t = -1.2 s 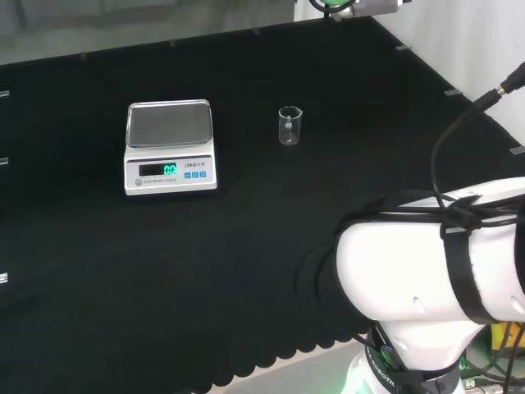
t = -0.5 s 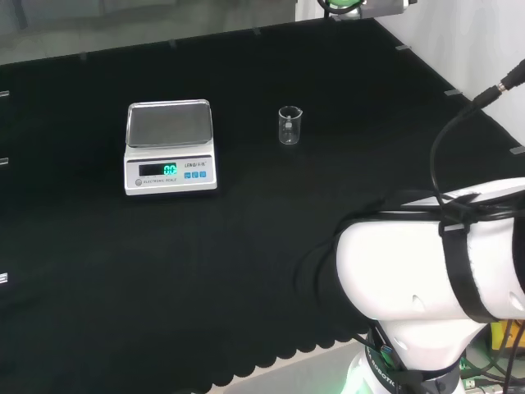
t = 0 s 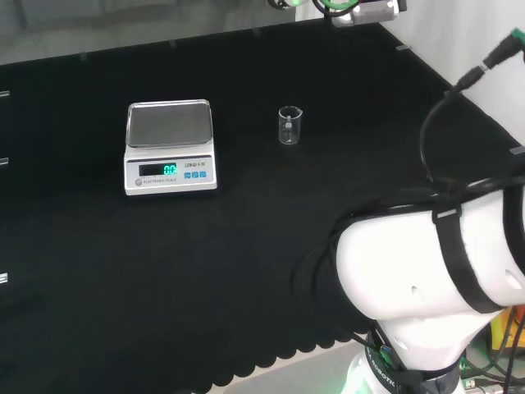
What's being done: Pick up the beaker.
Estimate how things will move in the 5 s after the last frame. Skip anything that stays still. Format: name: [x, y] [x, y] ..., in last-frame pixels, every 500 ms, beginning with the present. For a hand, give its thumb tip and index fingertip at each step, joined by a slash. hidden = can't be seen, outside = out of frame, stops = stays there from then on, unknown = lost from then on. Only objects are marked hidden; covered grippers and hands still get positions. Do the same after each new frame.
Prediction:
five-fingered robot hand: [272, 3]/[336, 20] [263, 22]/[324, 32] [261, 41]/[316, 46] [267, 59]/[316, 62] [270, 78]/[314, 80] [265, 97]/[306, 97] [262, 109]/[301, 107] [264, 119]/[299, 116] [273, 125]/[302, 119] [278, 131]/[301, 121] [277, 124]/[299, 113]

